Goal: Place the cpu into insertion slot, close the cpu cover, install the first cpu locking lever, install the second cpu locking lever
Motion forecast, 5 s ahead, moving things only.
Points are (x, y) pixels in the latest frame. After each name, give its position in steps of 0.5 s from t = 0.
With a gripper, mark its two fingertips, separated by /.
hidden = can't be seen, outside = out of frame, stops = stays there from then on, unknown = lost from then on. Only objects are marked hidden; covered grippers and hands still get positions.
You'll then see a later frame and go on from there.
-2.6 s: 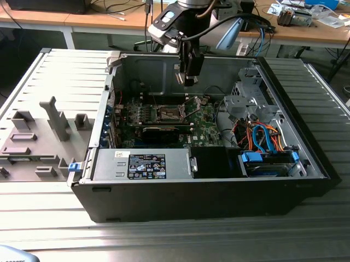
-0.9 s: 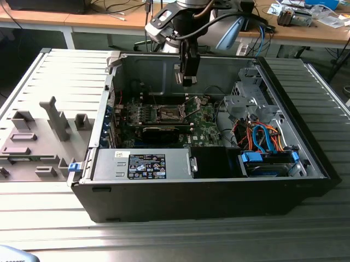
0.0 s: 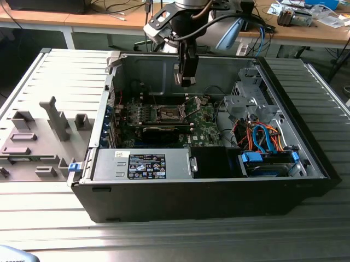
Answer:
square CPU chip: (185, 80) (184, 80) (183, 81) (183, 81) (182, 82) (181, 82) (180, 83) stops
gripper: (185, 88)/(183, 78) (184, 89)/(182, 78) (183, 89)/(181, 79) (182, 90)/(180, 79) (182, 90)/(180, 80) (181, 91)/(179, 80) (180, 91)/(178, 81) stops

